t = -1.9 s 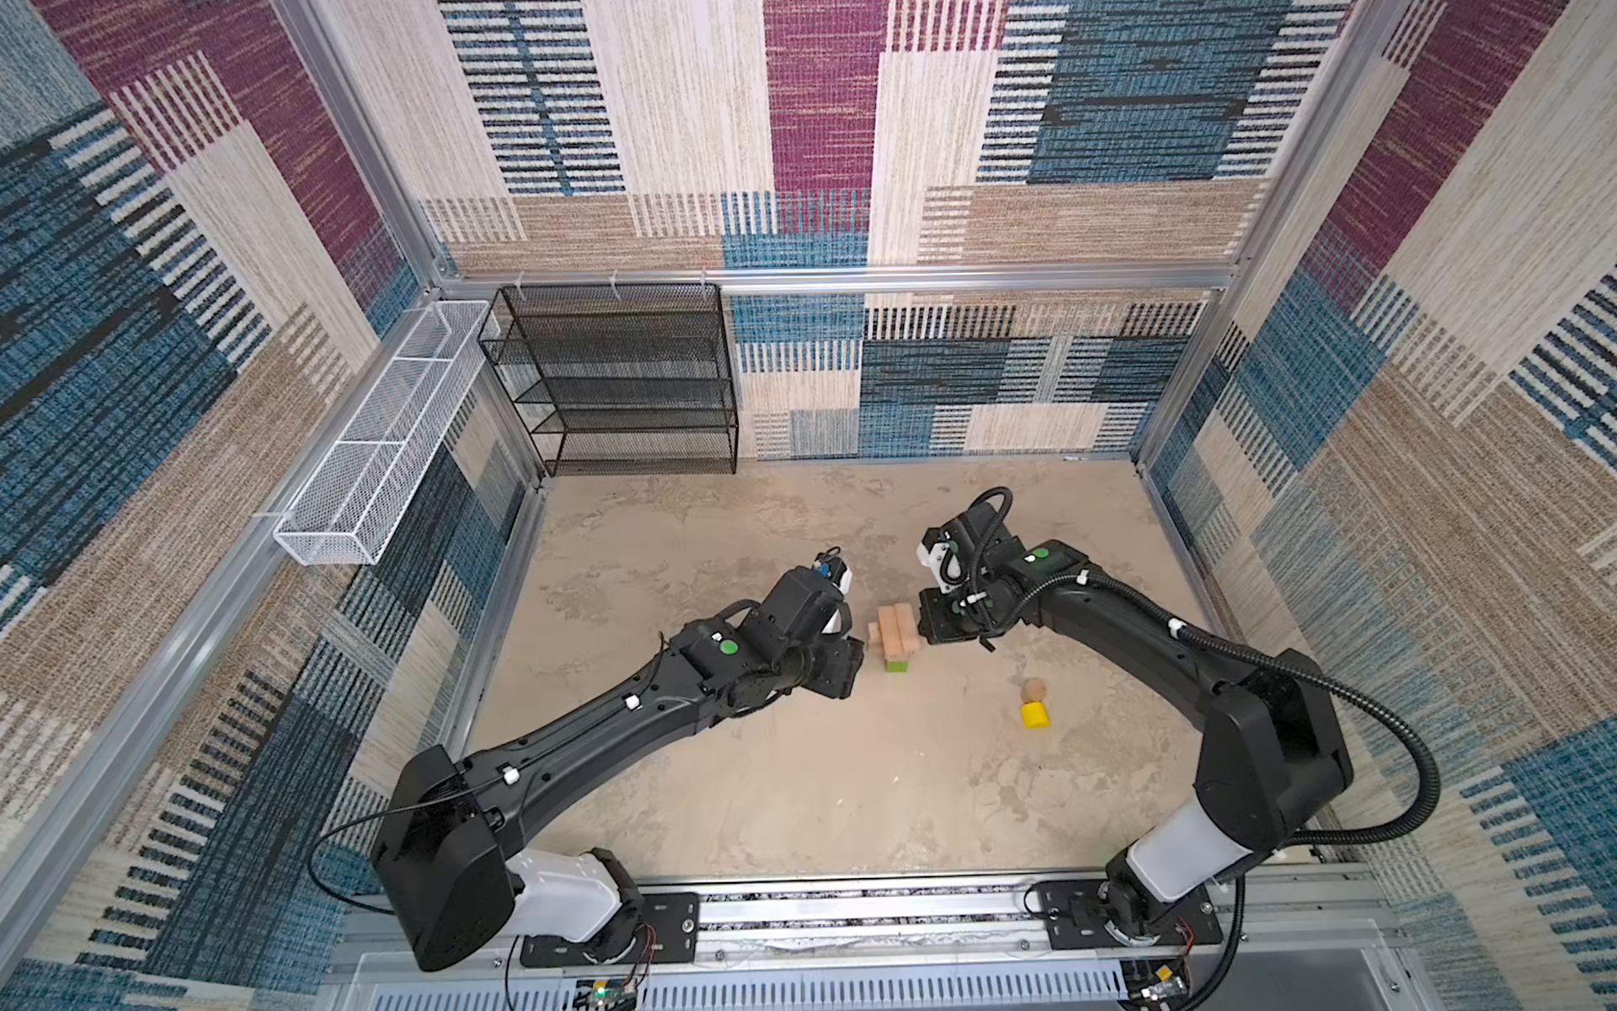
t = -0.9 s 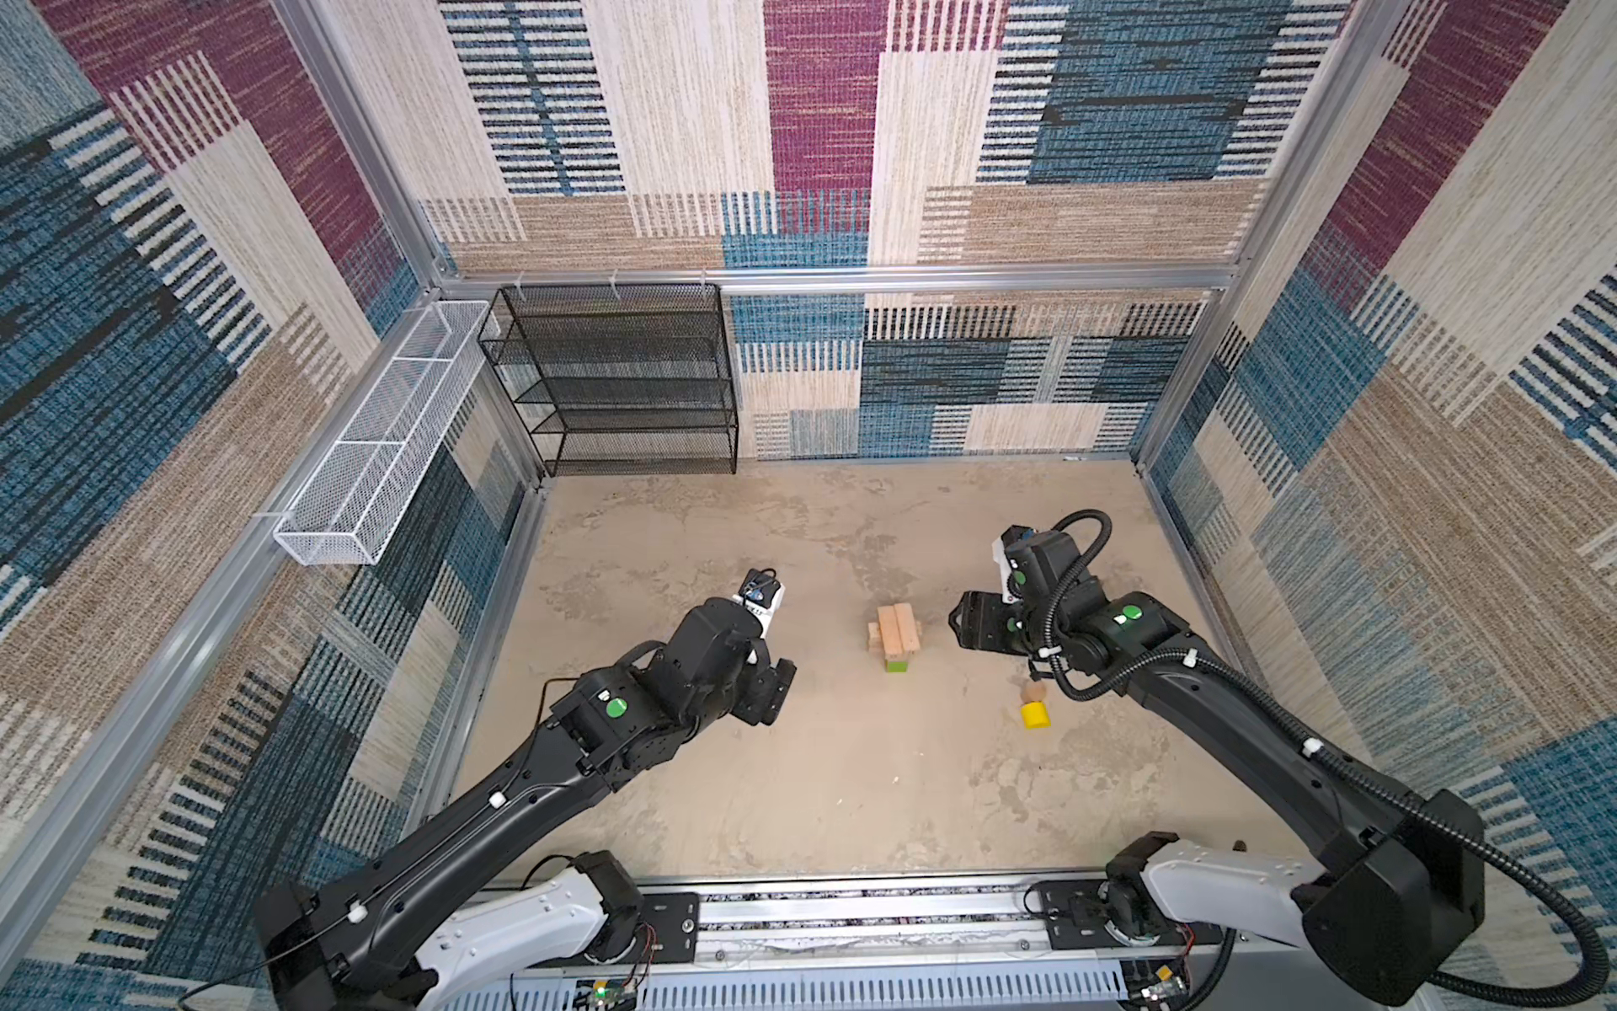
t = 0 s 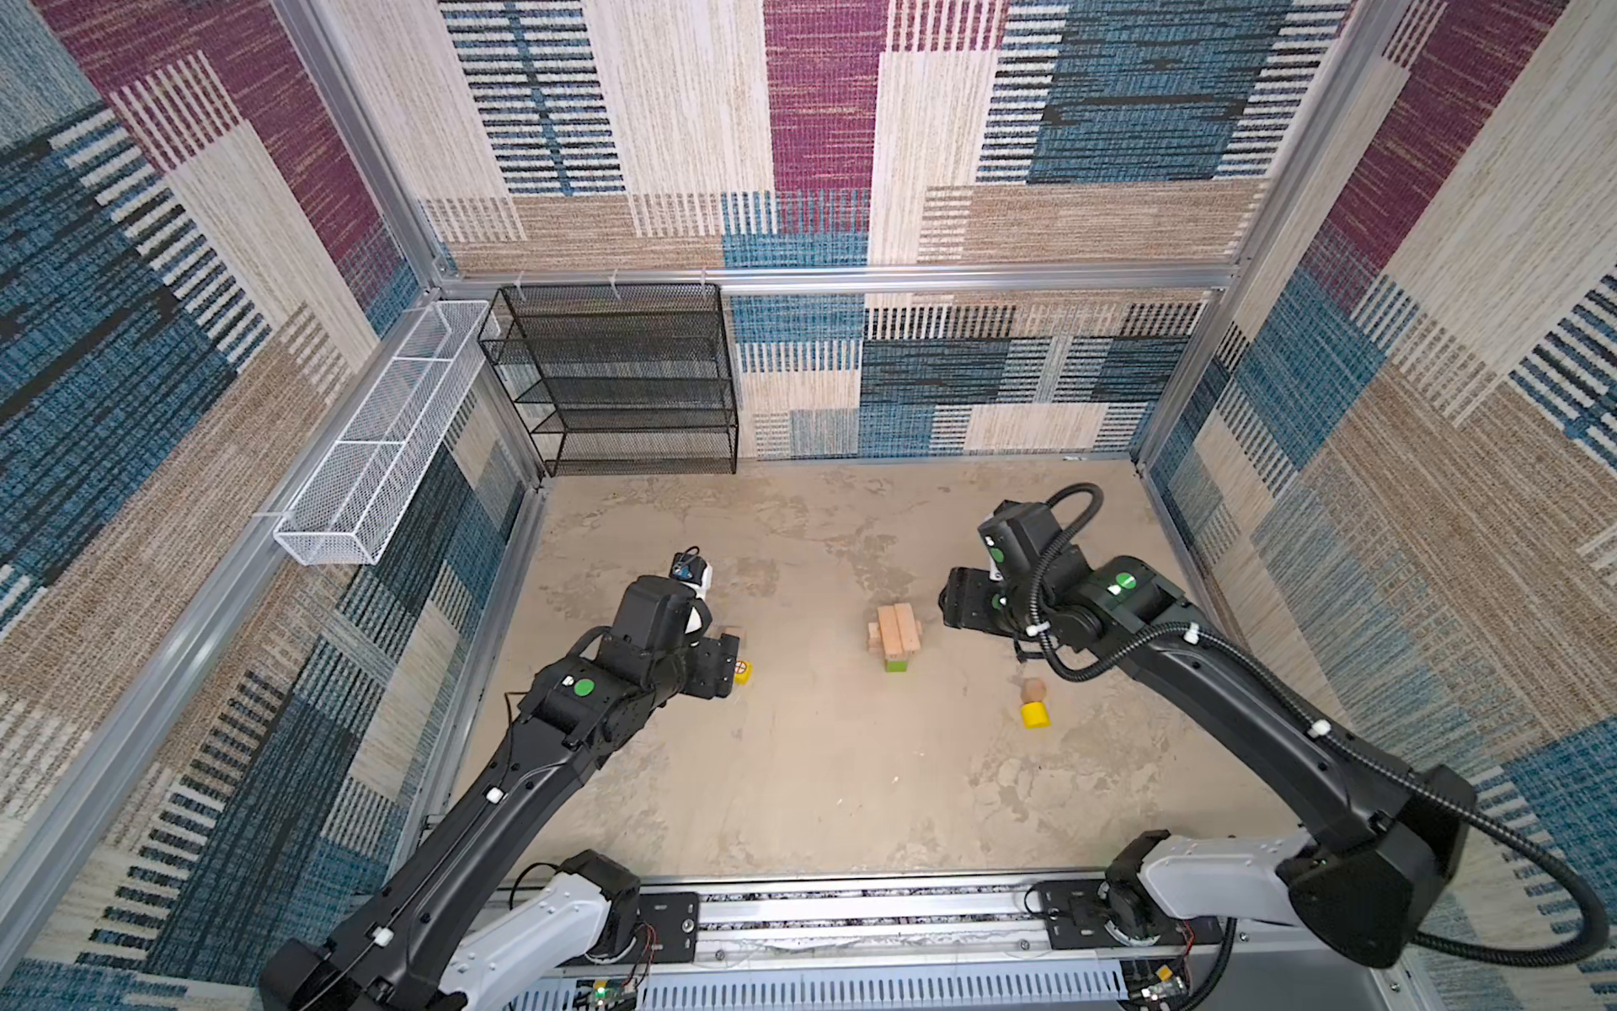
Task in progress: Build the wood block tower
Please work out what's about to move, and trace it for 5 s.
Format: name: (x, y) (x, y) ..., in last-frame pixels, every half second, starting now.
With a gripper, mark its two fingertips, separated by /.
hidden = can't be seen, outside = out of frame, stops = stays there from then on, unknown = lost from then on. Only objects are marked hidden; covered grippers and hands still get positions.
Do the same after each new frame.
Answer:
robot's left gripper: (675, 636)/(733, 648) (635, 636)/(692, 635) (615, 643)/(674, 632) (623, 640)/(680, 630) (620, 641)/(676, 631) (621, 646)/(677, 636) (623, 647)/(678, 636) stops
robot's right gripper: (938, 600)/(986, 608) (780, 597)/(830, 591) (731, 636)/(775, 633) (727, 661)/(761, 659) (722, 669)/(750, 666) (727, 671)/(753, 666) (732, 668)/(758, 662) (735, 668)/(757, 663) (738, 666)/(755, 662) (731, 655)/(748, 650) (730, 646)/(748, 640)

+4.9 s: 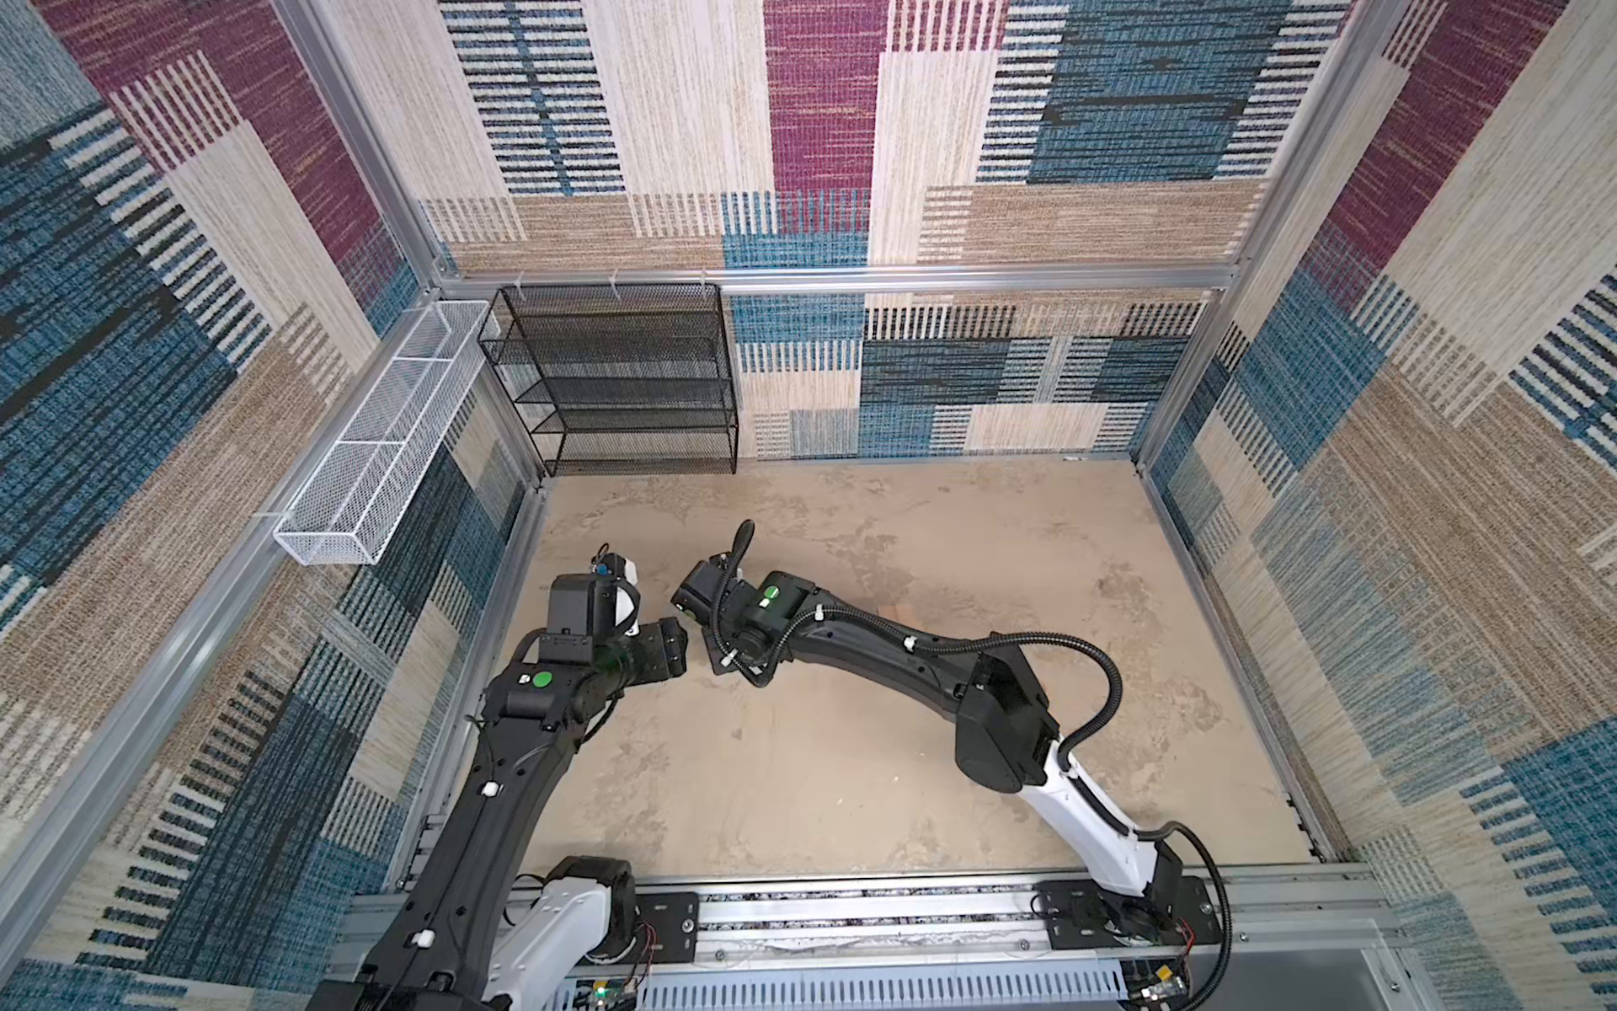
robot's left gripper: (634, 647)/(685, 637) (638, 649)/(688, 639) (635, 644)/(686, 634) (642, 630)/(692, 620) (711, 614)/(760, 612) (776, 610)/(825, 613) (795, 616)/(843, 621) stops
robot's right gripper: (729, 647)/(747, 641) (729, 630)/(747, 624) (736, 609)/(755, 602) (767, 588)/(786, 582) (828, 569)/(847, 565) (881, 585)/(901, 583) (878, 583)/(898, 582) (876, 596)/(895, 594) (886, 605)/(904, 602) stops

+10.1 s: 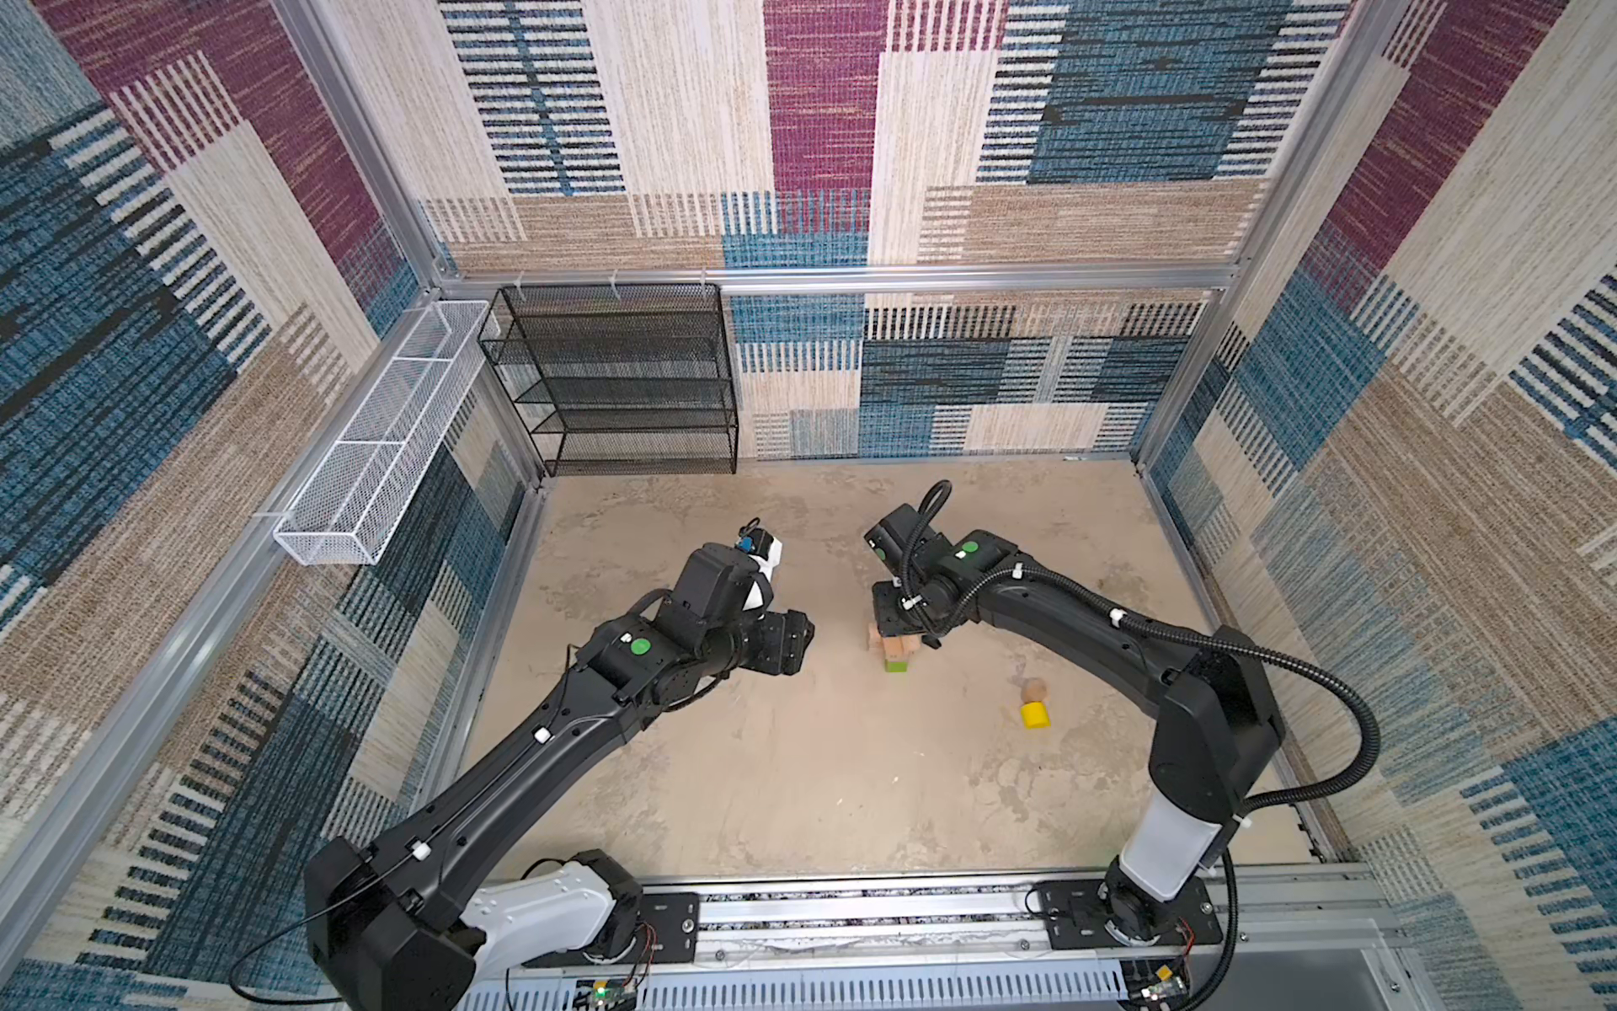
robot's left gripper: (761, 621)/(812, 632) (761, 621)/(812, 631) (757, 620)/(808, 631) (711, 626)/(767, 641) (669, 663)/(725, 681) (661, 666)/(716, 684) stops
robot's right gripper: (881, 619)/(909, 616) (882, 619)/(909, 616) (879, 612)/(911, 609) (852, 575)/(885, 572) (760, 600)/(777, 596) (718, 618)/(734, 615) (717, 644)/(732, 639) (722, 657)/(737, 652) (722, 665)/(741, 657) (728, 668)/(744, 660) (738, 683)/(749, 679)

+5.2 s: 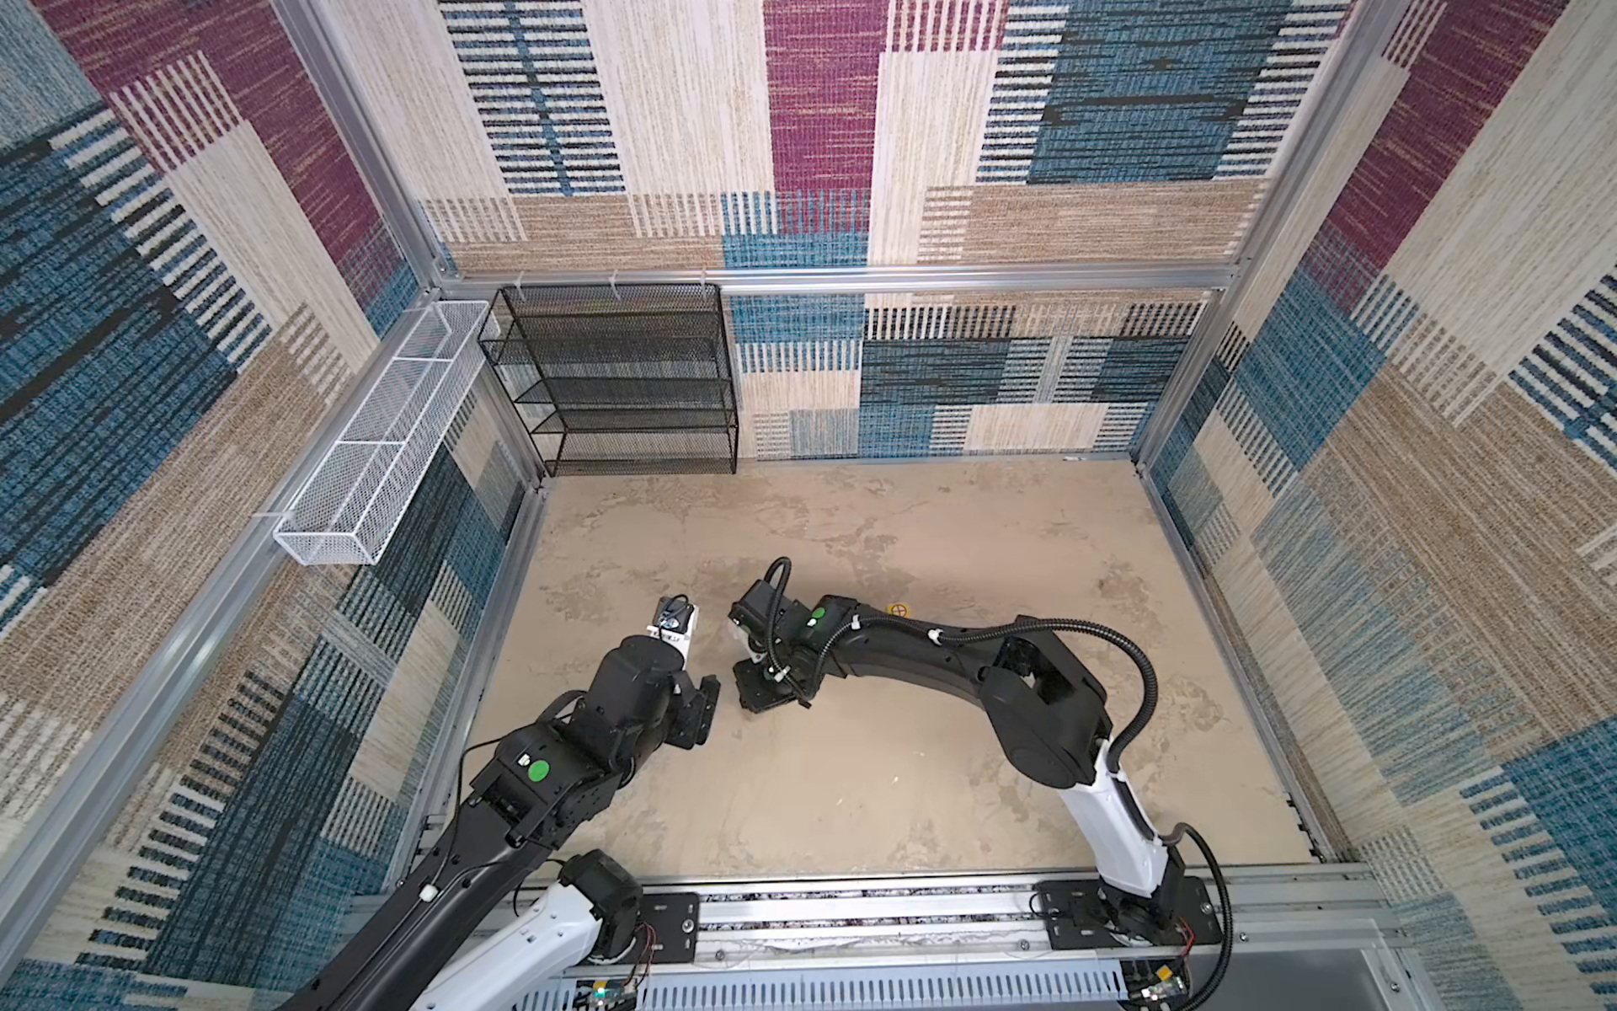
robot's right gripper: (743, 703)/(754, 700) (738, 721)/(749, 718) (731, 706)/(750, 699) (739, 690)/(770, 677) (730, 715)/(764, 703) (748, 722)/(762, 718) (743, 754)/(754, 750) (750, 739)/(780, 728) (744, 734)/(776, 721) (758, 732)/(776, 723) (759, 732)/(779, 721)

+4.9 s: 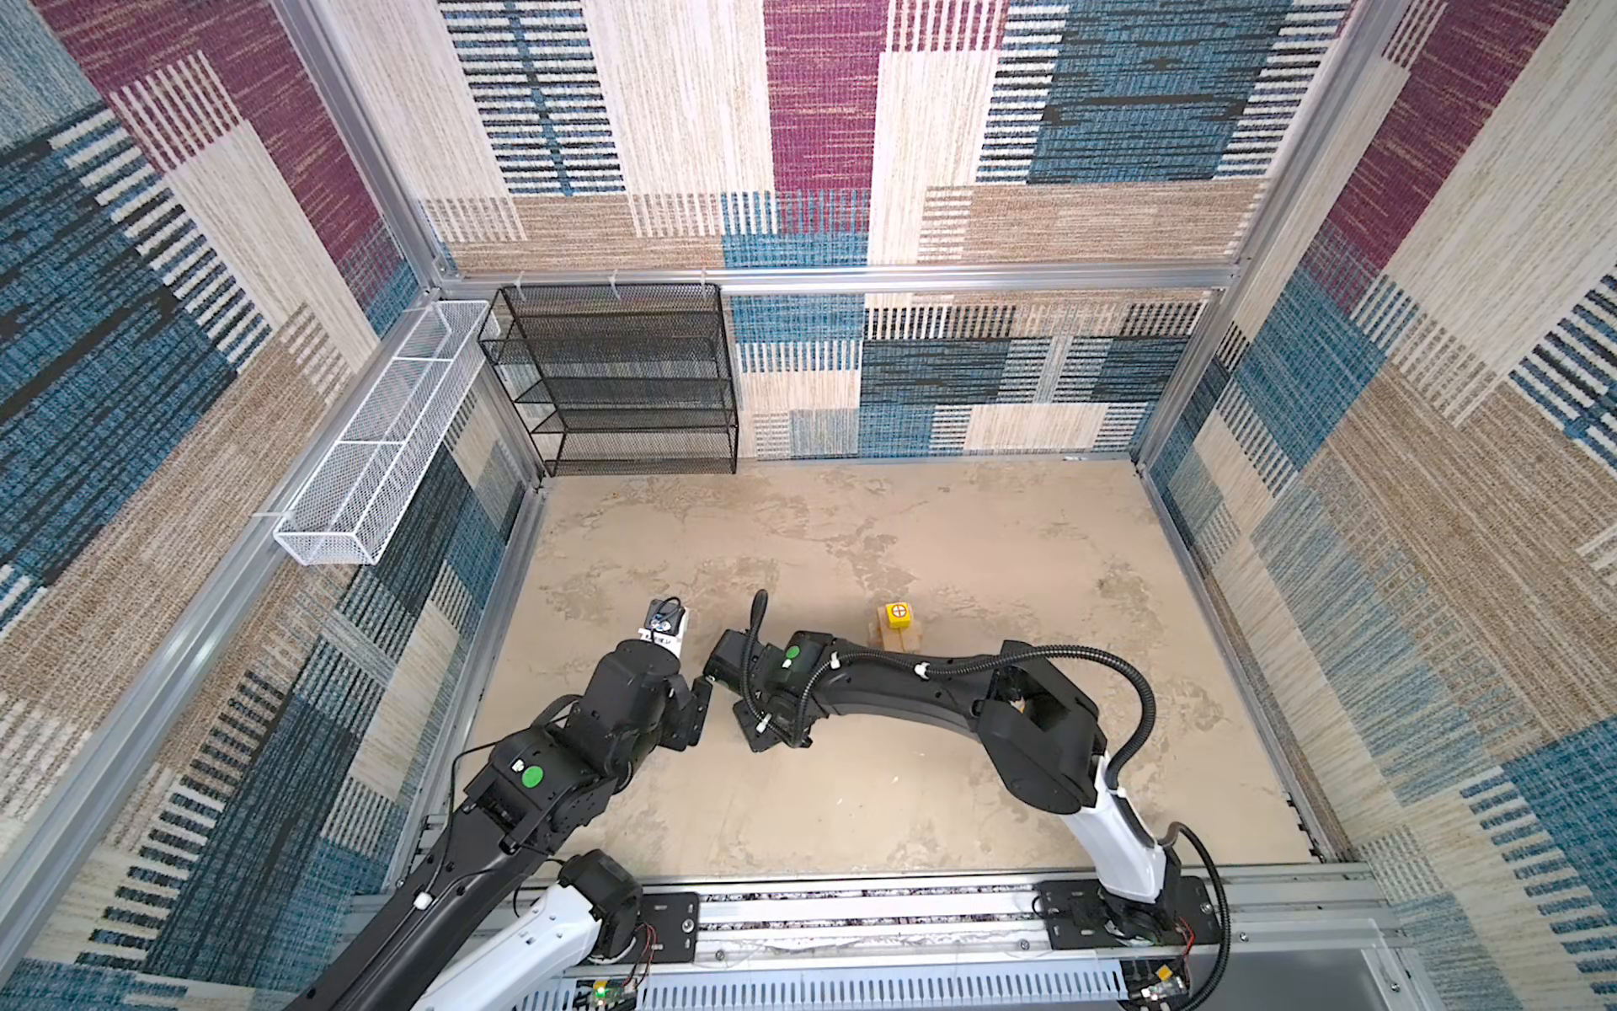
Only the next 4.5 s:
robot's left gripper: (643, 665)/(702, 681) (642, 668)/(701, 684) (639, 664)/(698, 679) (703, 659)/(755, 675) (803, 667)/(846, 677) (821, 663)/(867, 671) stops
robot's right gripper: (757, 732)/(779, 720) (762, 732)/(780, 722) (765, 722)/(781, 714) (814, 692)/(832, 687) (893, 664)/(912, 663) (894, 652)/(911, 651) (895, 649)/(913, 648) stops

